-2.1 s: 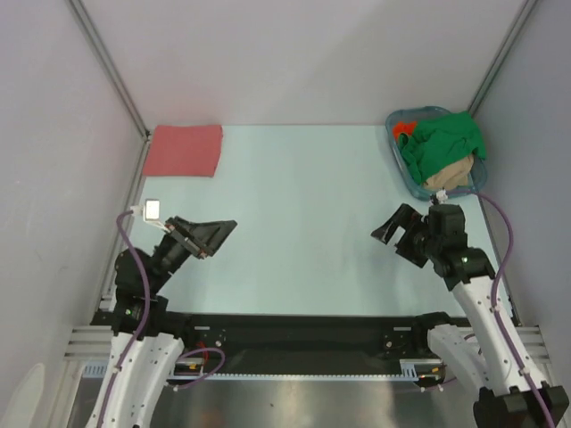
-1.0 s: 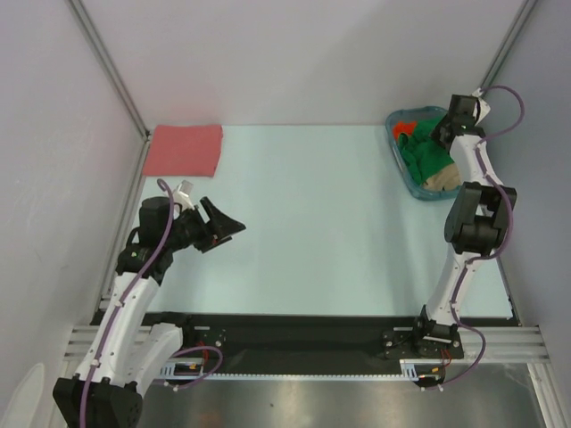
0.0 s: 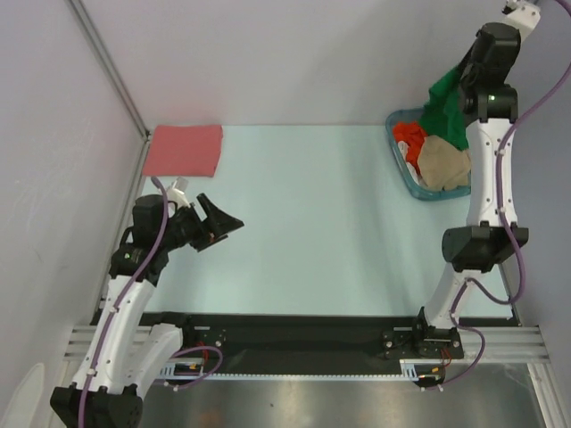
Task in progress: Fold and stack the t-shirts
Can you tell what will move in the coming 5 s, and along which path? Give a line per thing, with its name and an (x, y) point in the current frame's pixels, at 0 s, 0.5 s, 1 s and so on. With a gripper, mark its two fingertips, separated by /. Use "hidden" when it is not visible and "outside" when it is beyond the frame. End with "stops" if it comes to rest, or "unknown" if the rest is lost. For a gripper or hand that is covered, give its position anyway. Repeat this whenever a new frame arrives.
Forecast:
green t-shirt: (453, 107) (334, 209) (302, 241) (302, 241) (302, 240) (300, 225) (282, 108) (288, 178) (317, 219) stops
robot's left gripper: (226, 234)/(242, 222) (219, 221)/(235, 208) (243, 229)/(261, 219) (273, 184)/(291, 180) (301, 188)/(312, 186) (304, 169)/(304, 169) (218, 22)/(218, 22) (291, 169)/(291, 169) (334, 240)/(358, 251) (256, 176)/(265, 173) (251, 203)/(261, 198)
robot's right gripper: (477, 57)/(477, 57) (349, 162)/(354, 162) (358, 213)/(375, 220) (357, 210)/(371, 217) (361, 214)/(372, 220) (357, 186)/(357, 186) (353, 60)/(353, 60) (376, 148)/(376, 148) (406, 193)/(421, 199) (347, 215)/(364, 218) (348, 228)/(362, 232)

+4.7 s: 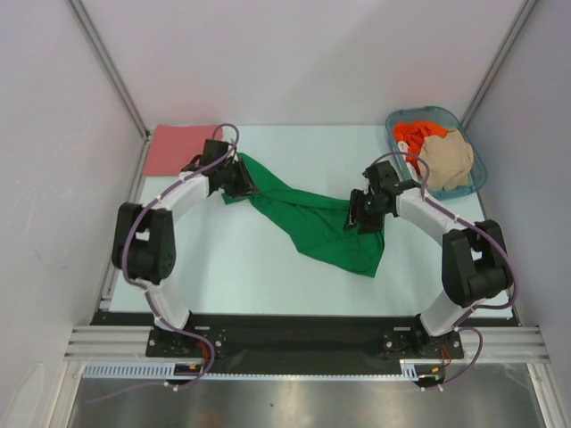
green t-shirt: (317, 219) (317, 219) (317, 219) (317, 219) (317, 219) (317, 219) (319, 215) (324, 171) (313, 159) (279, 205) (297, 211)
robot's left gripper: (253, 193)/(259, 191) (252, 200)/(260, 196) (255, 203)/(256, 202) (256, 201)/(256, 201) (256, 203)/(256, 203) (256, 202)/(256, 202) (256, 197)/(256, 197) (235, 132)/(235, 132) (200, 109)/(200, 109) (164, 105)/(164, 105) (147, 136)/(147, 136)
robot's right gripper: (345, 229)/(358, 232) (353, 228)/(367, 231) (354, 232)/(368, 236) (349, 238)/(359, 241) (350, 236)/(358, 239) (353, 237)/(356, 238) (362, 217)/(362, 217) (421, 114)/(421, 114) (456, 115)/(456, 115) (442, 155)/(442, 155) (495, 184)/(495, 184)

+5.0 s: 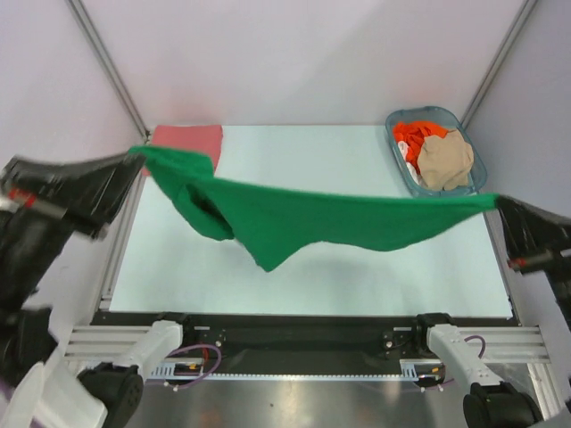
green t-shirt: (299, 211) (302, 235) (304, 201) (302, 193) (301, 194) (301, 194) (301, 194) (296, 199) (294, 203) stops
robot's left gripper: (141, 145)/(141, 145) (196, 110)/(196, 110) (241, 103)/(241, 103) (218, 154)/(238, 146) (247, 256)/(257, 251) (250, 269)/(259, 266) (261, 259)/(261, 259) (223, 256)/(223, 256) (197, 244)/(210, 236) (224, 248)/(244, 240) (233, 228)/(239, 226)
robot's right gripper: (501, 188)/(501, 188) (440, 151)/(440, 151) (397, 155)/(397, 155) (375, 161)/(405, 166) (362, 200)/(383, 205) (341, 243)/(357, 246) (339, 242)/(355, 245) (343, 245)/(357, 248) (357, 240)/(371, 244) (343, 238)/(363, 239) (343, 239)/(363, 242)

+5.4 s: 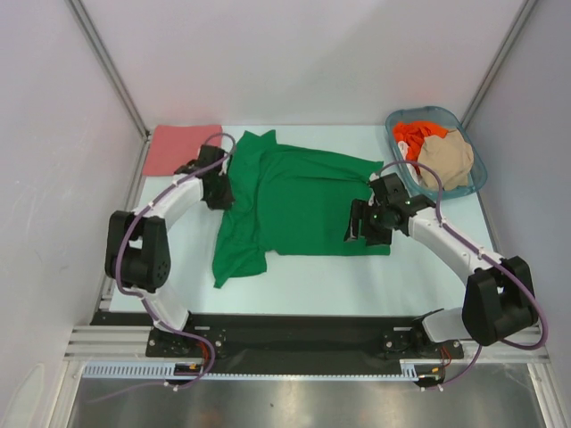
green t-shirt: (296, 204) (299, 198) (300, 197) (300, 197) (300, 197) (299, 197) (298, 198) (297, 198) (297, 198) (301, 195) (271, 178)
robot's left gripper: (229, 207)/(229, 207) (209, 171)/(226, 169) (186, 242)/(197, 236) (196, 243)/(207, 236) (199, 238)/(209, 232) (208, 233)/(208, 233) (204, 231)/(204, 231) (202, 227)/(202, 227) (202, 226)/(202, 226) (198, 215)/(198, 215) (173, 127)/(173, 127)
robot's right gripper: (345, 240)/(365, 243) (347, 242)/(368, 245) (350, 244)/(370, 249) (352, 248)/(373, 252) (354, 246)/(374, 251) (364, 248)/(384, 255) (384, 250)/(393, 259) (383, 248)/(390, 256) (383, 249)/(388, 255) (382, 252)/(382, 252) (400, 199)/(400, 199)

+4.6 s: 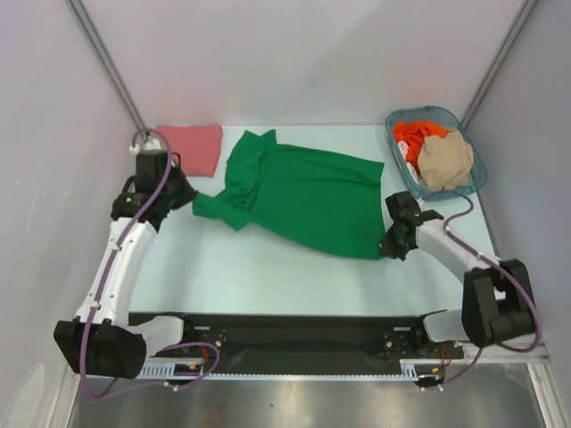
green t-shirt: (302, 193) (260, 172) (206, 250) (294, 268) (300, 259) (300, 259) (299, 266) stops
robot's left gripper: (194, 192)/(194, 192) (156, 120)/(156, 120) (11, 170)/(11, 170) (215, 115)/(215, 115) (249, 145)/(249, 145) (247, 150)/(247, 150) (226, 187)/(226, 187) (220, 219)/(220, 219) (214, 225)/(214, 225) (214, 235)/(214, 235) (215, 243)/(215, 243)
robot's right gripper: (385, 254)/(385, 254) (409, 196)/(409, 196) (462, 217)/(462, 217) (419, 204)/(419, 204) (410, 209)/(410, 209) (412, 204)/(412, 204) (412, 224)/(412, 224) (414, 239)/(414, 239) (412, 249)/(412, 249) (408, 250)/(413, 252) (401, 237)/(412, 242)

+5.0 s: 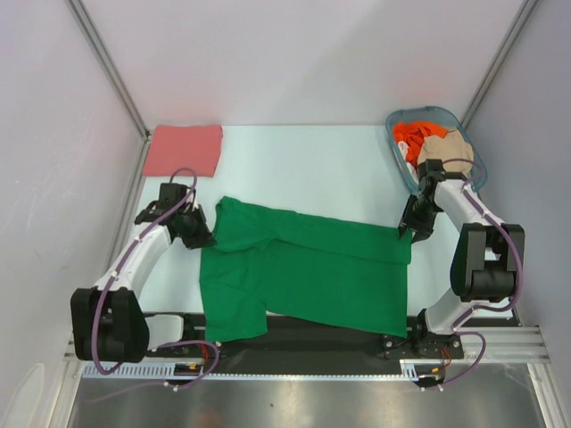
robot's left gripper: (215, 242)/(215, 242) (215, 239)/(215, 239) (216, 229)/(216, 229) (216, 228)/(216, 228) (217, 229)/(217, 229) (215, 231)/(215, 231) (213, 238)/(213, 238) (212, 248)/(212, 248) (212, 254)/(212, 254) (193, 241)/(213, 228) (212, 196)/(228, 191)
robot's right gripper: (401, 237)/(411, 241) (309, 233)/(319, 234) (260, 244)/(269, 247) (260, 242)/(267, 244) (262, 244)/(264, 245) (268, 247)/(268, 247) (268, 251)/(268, 251) (270, 255)/(270, 255) (272, 259)/(273, 259) (331, 214)/(346, 220) (396, 210)/(410, 221)

